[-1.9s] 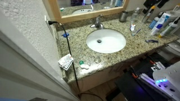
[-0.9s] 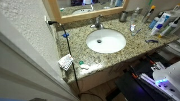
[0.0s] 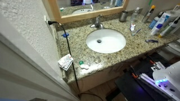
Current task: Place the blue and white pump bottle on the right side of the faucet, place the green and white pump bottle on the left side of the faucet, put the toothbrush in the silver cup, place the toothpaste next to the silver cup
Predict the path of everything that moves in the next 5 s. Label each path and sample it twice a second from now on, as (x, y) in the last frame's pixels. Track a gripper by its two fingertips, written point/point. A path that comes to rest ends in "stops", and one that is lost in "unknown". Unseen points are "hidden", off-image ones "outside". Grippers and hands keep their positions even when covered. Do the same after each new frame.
blue and white pump bottle: (156, 21) (156, 21) (156, 21) (156, 21) (156, 21) (156, 21) (156, 21) (156, 21) (157, 20) (165, 8) (169, 1)
gripper: outside (178, 4)/outside (173, 9)/(164, 5) (170, 14)/(160, 11) (169, 15)/(159, 12) (168, 16)/(159, 13) (165, 18)/(157, 15) (163, 18)/(158, 16) (162, 17)/(159, 16) outside outside

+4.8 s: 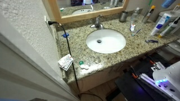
blue and white pump bottle: (169, 1) hidden (149, 0) (138, 2) (128, 3) (119, 6) (116, 14) (112, 16) (108, 18) stops
gripper: outside outside outside outside outside outside (118, 10)/(115, 9) (115, 12)/(112, 11) (109, 14)/(107, 13) (111, 14)/(108, 12) (117, 6)/(109, 5)

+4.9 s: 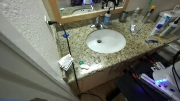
gripper: (114, 9)/(107, 7) outside outside outside outside/(159, 1) (174, 1)/(165, 5) outside/(178, 6) outside outside outside outside

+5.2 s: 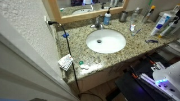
green and white pump bottle: (171, 27) (171, 27) (171, 27) (171, 27) (173, 25) (178, 19) (177, 8) (170, 1) (158, 1) (146, 1) (133, 2)
gripper: (179, 17)/(175, 20) outside/(178, 20) outside/(177, 20) (179, 20)/(178, 20) outside outside outside outside outside outside outside

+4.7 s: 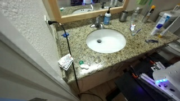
green and white pump bottle: (143, 1) (128, 2) (114, 3) (109, 6) (97, 10) (96, 15) (93, 19) (91, 21) (88, 22) (87, 23) (86, 23)
gripper: outside outside outside outside outside (98, 5)/(97, 6) (94, 10)/(94, 11) (92, 13)/(91, 14) (90, 14)/(89, 15) (89, 16)/(88, 16) (89, 12)/(85, 14)

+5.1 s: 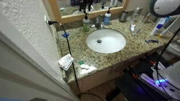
gripper: (89, 11)/(85, 13) outside/(89, 4) outside outside outside outside outside outside (147, 0)/outside (153, 7)/(144, 7) (149, 16)/(141, 16)

